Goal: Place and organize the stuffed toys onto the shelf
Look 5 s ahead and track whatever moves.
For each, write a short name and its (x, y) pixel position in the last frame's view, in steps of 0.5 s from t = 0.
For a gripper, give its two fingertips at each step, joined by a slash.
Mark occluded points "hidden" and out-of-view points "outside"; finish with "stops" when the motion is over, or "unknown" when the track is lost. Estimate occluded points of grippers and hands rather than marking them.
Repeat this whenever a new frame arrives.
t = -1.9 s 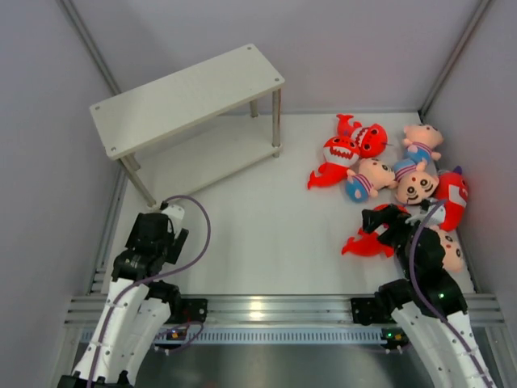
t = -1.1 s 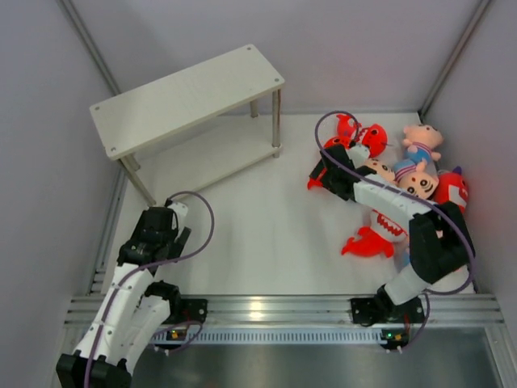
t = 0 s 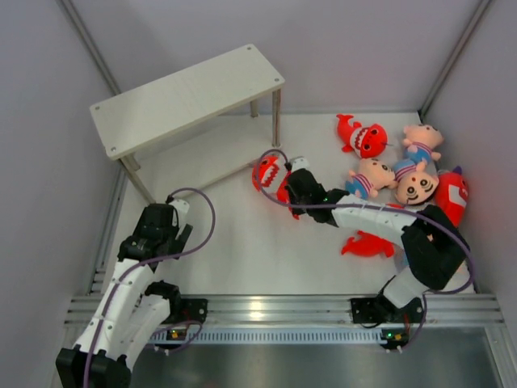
red shark plush: (275, 183) (235, 141) (252, 129) (249, 130) (254, 130) stops
red shark plush: (364, 137) (364, 137) (364, 137) (364, 137) (364, 137) (362, 137) (355, 133) (350, 126) (347, 105) (287, 154) (227, 201)
robot's left gripper: (145, 235)/(172, 246) (144, 235)/(171, 246) (143, 235)/(171, 246) (143, 235)/(171, 246) (143, 235)/(171, 246) (140, 227)/(168, 239) (137, 220)/(164, 233) (137, 216)/(164, 230) (151, 196)/(179, 212) (178, 171)/(203, 199) (190, 186)/(211, 212)
robot's right gripper: (296, 201)/(296, 201) (254, 169)/(254, 169) (256, 151)/(257, 152) (251, 150)/(264, 153) (270, 153)/(292, 155) (372, 134)/(391, 148) (370, 129)/(379, 134) (368, 131)/(368, 132) (384, 105)/(385, 105) (301, 149)/(301, 148) (224, 182)/(224, 181)

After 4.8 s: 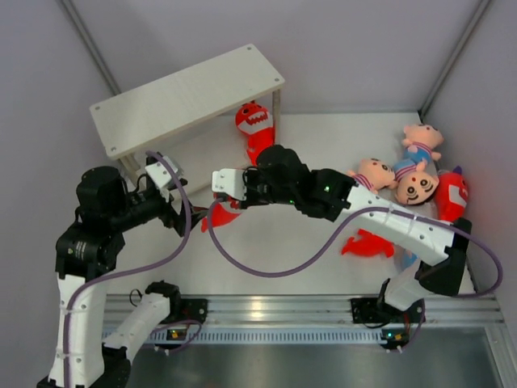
red shark plush: (234, 202) (211, 198) (198, 188) (190, 170) (186, 166) (189, 166) (224, 183) (228, 164) (219, 143) (220, 142) (224, 142)
robot's left gripper: (188, 182)/(210, 209) (187, 187)/(208, 211) (195, 199)/(195, 199) (183, 174)/(184, 174) (179, 169)/(180, 169) (177, 167)/(177, 167) (154, 196)/(185, 202) (126, 205)/(162, 209) (121, 206)/(158, 210) stops
robot's right gripper: (238, 186)/(238, 185) (210, 187)/(210, 187) (205, 200)/(207, 168) (208, 203)/(231, 186) (177, 195)/(193, 189) (184, 193)/(186, 192) (234, 210)/(235, 210) (234, 184)/(235, 184) (228, 163)/(229, 163) (227, 162)/(238, 162) (224, 158)/(253, 155)

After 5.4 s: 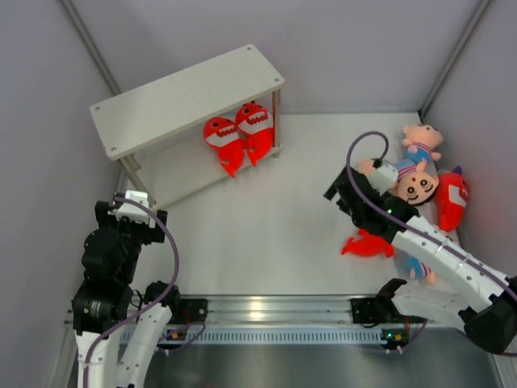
red shark plush: (379, 233) (378, 232) (371, 225) (276, 191) (185, 181) (186, 182) (177, 171) (173, 163) (170, 165) (168, 171) (173, 169)
robot's left gripper: (122, 205)/(159, 210) (124, 204)/(162, 210) (121, 203)/(159, 210) (119, 203)/(157, 209) (115, 204)/(154, 209) (143, 190)/(177, 197) (127, 192)/(164, 196) (125, 194)/(162, 198) stops
robot's right gripper: (332, 187)/(358, 204) (353, 231)/(372, 256) (355, 237)/(362, 246) (276, 215)/(278, 215) (213, 203)/(214, 203) (204, 191)/(205, 190) (196, 187)/(197, 186) (188, 181)/(191, 180) (183, 183)/(192, 179) (183, 183)/(190, 180) (192, 182)/(193, 182)

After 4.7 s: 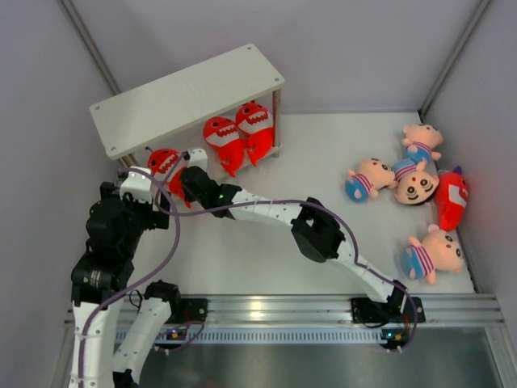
red shark plush: (169, 172) (177, 167) (178, 170) (177, 174) (175, 174) (174, 172) (180, 166) (187, 158) (195, 150) stops
robot's left gripper: (126, 196)/(162, 201) (128, 194)/(164, 200) (131, 193)/(167, 200) (122, 197)/(160, 203) (109, 198)/(150, 201) (106, 199)/(147, 201) (107, 200)/(147, 202) stops
robot's right gripper: (188, 186)/(189, 186) (194, 179)/(195, 179) (187, 181)/(214, 176) (232, 170)/(260, 164) (235, 173)/(259, 168) (185, 186)/(206, 180) (190, 182)/(191, 181) (207, 151)/(207, 151) (201, 158)/(210, 159) (200, 162)/(220, 163) (303, 151)/(328, 156)

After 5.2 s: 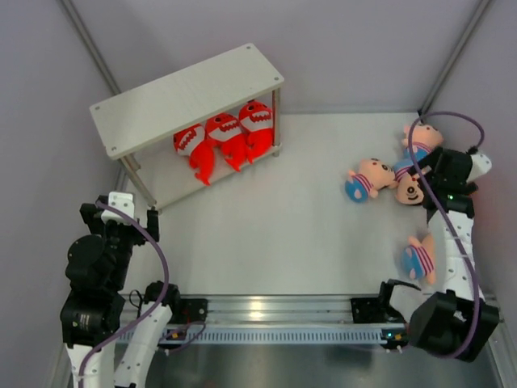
red shark plush: hidden hidden (453, 193) (443, 174) (335, 151) (265, 220) (260, 223) (258, 221) (241, 207) (178, 174) (171, 166)
robot's left gripper: (114, 203)/(153, 206) (115, 203)/(154, 207) (114, 202)/(154, 206) (114, 200)/(153, 205) (116, 200)/(155, 205) (116, 200)/(155, 204) (116, 200)/(156, 205) (118, 202)/(157, 206) (103, 243)/(136, 242) (92, 250)/(126, 242) (93, 247)/(128, 239)
robot's right gripper: (417, 168)/(438, 191) (439, 201)/(457, 225) (436, 211)/(455, 231) (467, 202)/(468, 203) (340, 168)/(341, 168) (269, 245)/(288, 232) (250, 265)/(270, 246) (268, 237)/(287, 236) (254, 222)/(255, 222) (192, 196)/(192, 195) (177, 188)/(178, 187)

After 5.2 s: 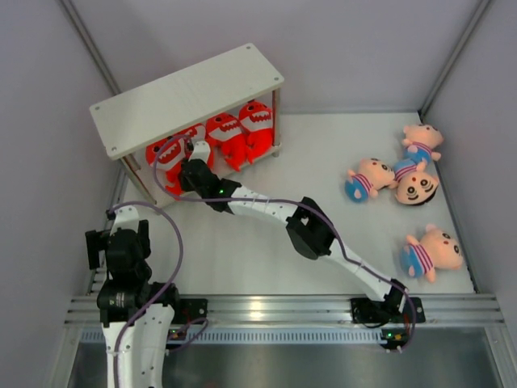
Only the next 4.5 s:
boy doll in striped shirt: (370, 179) (370, 179) (370, 179) (370, 179) (369, 179) (368, 179) (310, 153) (235, 162) (210, 174) (201, 174)
robot's left gripper: (94, 247)/(129, 239) (96, 246)/(131, 238) (98, 244)/(133, 237) (103, 236)/(139, 232) (109, 229)/(146, 228) (110, 229)/(147, 228) (127, 213)/(163, 220) (180, 180)/(203, 207) (177, 171)/(202, 195) (190, 179)/(190, 180)
robot's right gripper: (179, 178)/(182, 177) (178, 175)/(182, 174) (171, 185)/(190, 180) (198, 190)/(222, 180) (354, 174)/(374, 189) (362, 184)/(376, 198) (339, 164)/(340, 164) (245, 170)/(246, 168) (222, 190)/(222, 188) (215, 190)/(215, 189)

